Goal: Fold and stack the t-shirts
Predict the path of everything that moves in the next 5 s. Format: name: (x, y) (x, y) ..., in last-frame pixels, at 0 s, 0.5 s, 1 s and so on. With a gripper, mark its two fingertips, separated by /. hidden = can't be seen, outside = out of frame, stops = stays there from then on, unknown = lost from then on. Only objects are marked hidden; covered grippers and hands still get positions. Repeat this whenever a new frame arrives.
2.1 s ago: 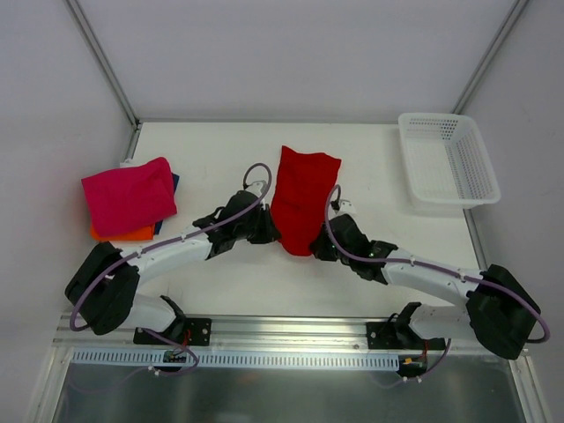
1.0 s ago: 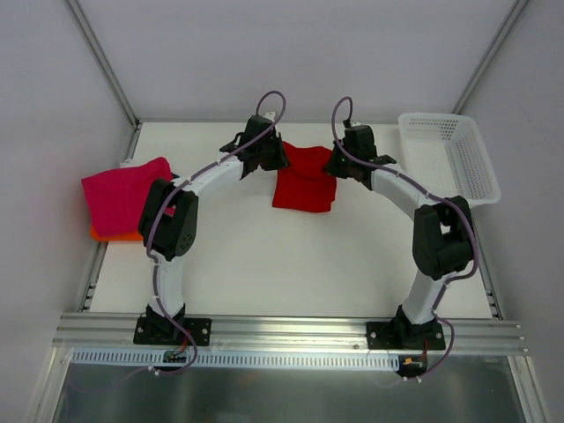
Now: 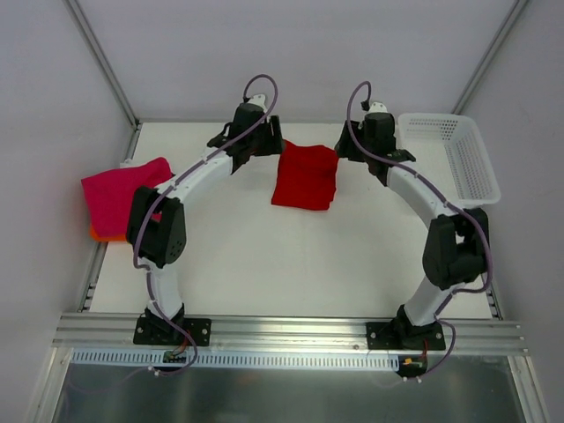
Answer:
red t-shirt: (305, 177) (305, 177) (307, 176) (310, 174) (312, 172) (314, 170) (312, 183) (306, 206) (305, 221) (303, 221) (298, 222)
robot's left gripper: (271, 146)/(285, 145) (301, 180)/(301, 180) (303, 192)/(303, 192) (303, 192)/(303, 192) (298, 199)/(298, 199) (294, 212)/(294, 212) (303, 185)/(303, 185) (304, 185)/(304, 185) (302, 200)/(302, 200) (305, 200)/(305, 200) (290, 208)/(290, 208)
robot's right gripper: (336, 146)/(350, 149) (322, 171)/(322, 171) (309, 168)/(309, 168) (306, 164)/(306, 164) (314, 160)/(314, 160) (321, 159)/(321, 159) (318, 173)/(318, 173) (313, 200)/(313, 200) (313, 214)/(313, 214) (318, 215)/(318, 215) (340, 211)/(349, 211)

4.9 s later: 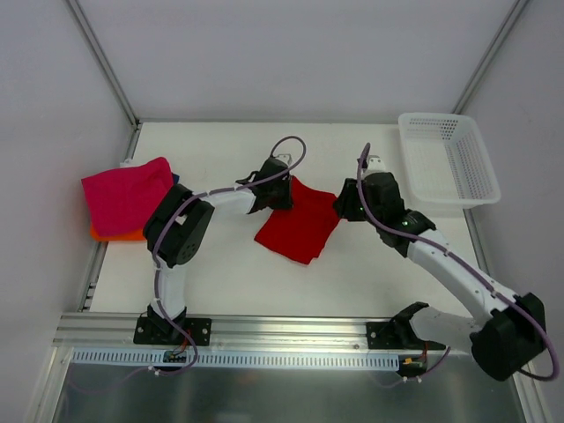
red t-shirt: (299, 221) (296, 226) (296, 226) (296, 226) (296, 226) (296, 226) (296, 227) (294, 228) (295, 228) (298, 229) (297, 233)
robot's left gripper: (294, 204)/(294, 204) (282, 211)/(282, 211) (267, 191)/(276, 191) (248, 226)/(271, 222) (261, 226)/(277, 220) (261, 227)/(277, 222) (272, 228)/(289, 225) (278, 230)/(295, 228) (286, 230)/(302, 227) (298, 233)/(298, 233) (297, 233)/(297, 233)
robot's right gripper: (333, 204)/(341, 204) (347, 240)/(358, 241) (329, 232)/(342, 235) (336, 240)/(347, 245) (328, 235)/(334, 241) (323, 232)/(328, 238) (311, 231)/(316, 237) (297, 231)/(303, 236) stops

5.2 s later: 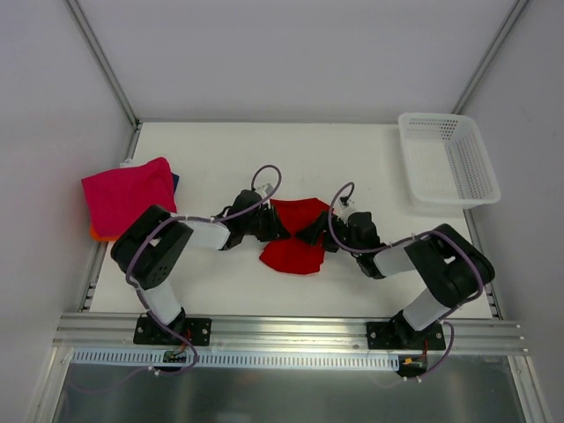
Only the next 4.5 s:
red t-shirt: (295, 236) (264, 234) (231, 230) (205, 214) (174, 186) (141, 180) (135, 183) (128, 190) (126, 204) (124, 205)
robot's left gripper: (290, 236)/(290, 236) (251, 238)/(251, 238) (222, 217)/(222, 217) (201, 205)/(201, 205) (173, 156)/(173, 156) (137, 171)/(138, 171) (125, 163)/(125, 163) (106, 190)/(125, 180) (81, 175)/(112, 152) (166, 172)/(201, 164)
robot's right gripper: (296, 234)/(310, 239) (327, 228)/(348, 232) (330, 238)/(353, 241) (327, 238)/(349, 240) (326, 238)/(348, 240) (325, 239)/(346, 241) (325, 239)/(346, 240) (325, 239)/(346, 240) (325, 242)/(348, 244) (329, 228)/(355, 227)

